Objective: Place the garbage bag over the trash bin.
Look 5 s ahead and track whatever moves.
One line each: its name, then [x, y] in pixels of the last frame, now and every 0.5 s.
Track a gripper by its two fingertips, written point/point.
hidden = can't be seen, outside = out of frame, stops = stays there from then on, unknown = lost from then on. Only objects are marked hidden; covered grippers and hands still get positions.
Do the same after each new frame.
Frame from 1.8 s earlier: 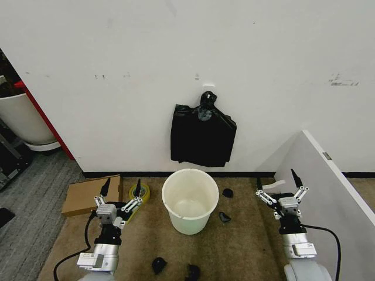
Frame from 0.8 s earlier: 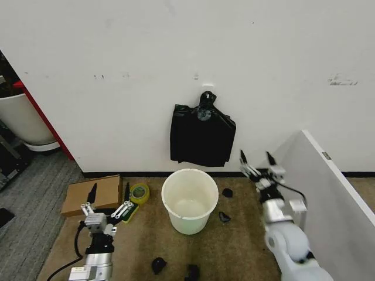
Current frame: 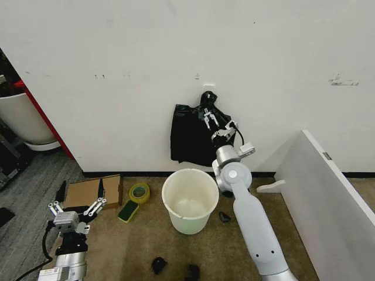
black garbage bag: [203, 133] [203, 133] [203, 132] [204, 132] [204, 132] [205, 138] [206, 145] [206, 149] [209, 149] [214, 149] [212, 148]
robot's left gripper: [66, 182]/[100, 179] [62, 182]/[96, 178] [63, 184]/[96, 180] [66, 186]/[98, 181] [64, 186]/[96, 181] [65, 185]/[97, 180] [64, 179]/[96, 174] [64, 174]/[96, 169] stops
robot's right gripper: [212, 117]/[205, 105] [211, 121]/[202, 110] [209, 114]/[204, 108] [210, 111]/[210, 111] [205, 134]/[205, 134] [203, 164]/[202, 164] [205, 189]/[205, 189] [201, 201]/[201, 201] [204, 198]/[203, 199] [227, 181]/[215, 189] [234, 191]/[212, 193]

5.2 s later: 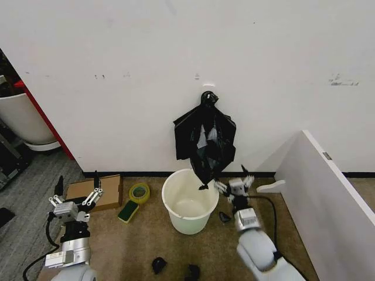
black garbage bag: [210, 148] [211, 148] [213, 148] [215, 147] [209, 146] [202, 144] [205, 146] [203, 147] [197, 146] [189, 150] [179, 162]
robot's left gripper: [63, 176]/[94, 171] [63, 176]/[95, 171] [63, 178]/[94, 172] [67, 176]/[98, 171] [117, 151]/[140, 158] [169, 142]/[185, 152] [187, 145]/[201, 156] [192, 148]/[198, 153] [187, 150]/[187, 150] [157, 144]/[157, 144] [166, 157]/[166, 157]
robot's right gripper: [240, 168]/[217, 173] [219, 154]/[204, 165] [226, 156]/[216, 163] [229, 155]/[227, 156] [218, 153]/[218, 153] [206, 151]/[206, 151] [205, 152]/[205, 152] [201, 153]/[201, 153] [204, 154]/[204, 154] [209, 177]/[209, 177] [197, 178]/[197, 178]

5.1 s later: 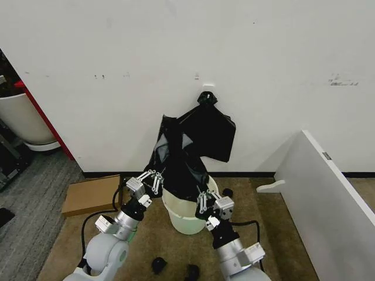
black garbage bag: [178, 164] [183, 160] [190, 167] [193, 172] [193, 182] [189, 189] [185, 196] [184, 199] [184, 204] [185, 209] [185, 213]
robot's left gripper: [167, 157]/[167, 157] [174, 158]/[174, 158] [173, 153]/[173, 153] [173, 162]/[173, 162] [172, 174]/[172, 174] [162, 186]/[163, 186] [156, 199]/[156, 200] [155, 205]/[156, 205] [153, 204]/[153, 204] [152, 205]/[152, 205] [148, 209]/[158, 215]
robot's right gripper: [197, 175]/[197, 175] [205, 164]/[205, 164] [217, 166]/[217, 166] [220, 166]/[220, 166] [220, 185]/[220, 185] [215, 203]/[214, 203] [211, 216]/[211, 216] [213, 214]/[213, 214] [217, 213]/[217, 213] [215, 214]/[214, 214] [221, 223]/[212, 229]

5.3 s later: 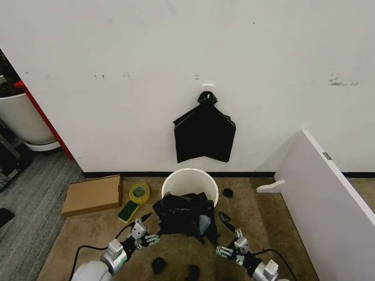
black garbage bag: [186, 216] [185, 212] [184, 208] [183, 207] [182, 207] [181, 208] [181, 208] [182, 207] [182, 207] [182, 207] [179, 201]
robot's left gripper: [151, 212]/[165, 224] [146, 200]/[160, 217] [140, 196]/[154, 212] [140, 194]/[154, 210] [140, 196]/[150, 217] [138, 201]/[145, 224] [133, 197]/[142, 219] [114, 171]/[130, 187] [110, 172]/[129, 187] [108, 176]/[127, 190] [107, 177]/[127, 190]
robot's right gripper: [222, 223]/[209, 235] [222, 219]/[209, 238] [228, 212]/[213, 221] [229, 216]/[216, 228] [229, 217]/[216, 231] [229, 214]/[216, 228] [228, 220]/[217, 241] [236, 176]/[227, 195] [221, 163]/[206, 170] [215, 167]/[203, 175] [209, 173]/[205, 175]

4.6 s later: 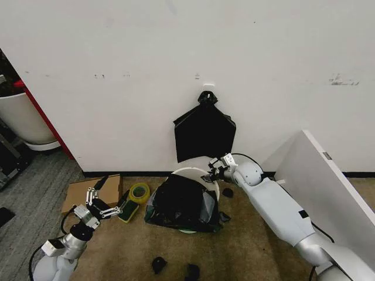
white trash bin: [191, 199] [189, 196] [196, 207] [199, 210] [202, 213] stops
robot's left gripper: [107, 176]/[127, 191] [107, 177]/[127, 191] [103, 178]/[123, 192] [101, 176]/[122, 191] [101, 175]/[122, 189] [105, 176]/[125, 190] [108, 176]/[128, 189] [120, 179]/[140, 191] [136, 178]/[155, 188] [163, 198]/[182, 204] [167, 208]/[188, 210]
robot's right gripper: [213, 169]/[203, 176] [209, 174]/[207, 175] [220, 192]/[219, 192] [231, 201]/[231, 200] [232, 214]/[230, 212] [238, 196]/[222, 190] [214, 196]/[190, 197] [216, 196]/[202, 195] [212, 198]/[210, 198] [210, 200]/[210, 200] [215, 197]/[215, 197]

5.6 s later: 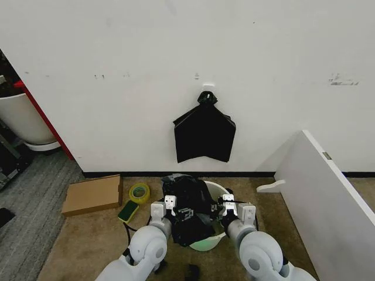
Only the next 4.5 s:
black garbage bag: [189, 209] [189, 210] [189, 210] [189, 207] [190, 203] [191, 199] [188, 191] [185, 182] [182, 174] [183, 174]
white trash bin: [203, 215] [203, 215] [202, 215] [199, 216] [196, 216] [193, 217] [189, 203] [185, 189] [181, 174] [182, 173]
robot's left gripper: [172, 203]/[192, 204] [174, 202]/[192, 203] [178, 202]/[189, 202] [175, 207]/[176, 207] [173, 209]/[173, 209] [169, 194]/[169, 194] [156, 170]/[156, 170] [156, 162]/[157, 162] [161, 169]/[162, 169] [158, 169]/[159, 169]
robot's right gripper: [210, 200]/[210, 200] [209, 203]/[209, 203] [210, 202]/[210, 202] [213, 197]/[213, 197] [218, 179]/[218, 179] [233, 184]/[232, 184] [212, 197]/[212, 197] [190, 199]/[190, 199] [206, 190]/[203, 192] [217, 188]/[203, 200]

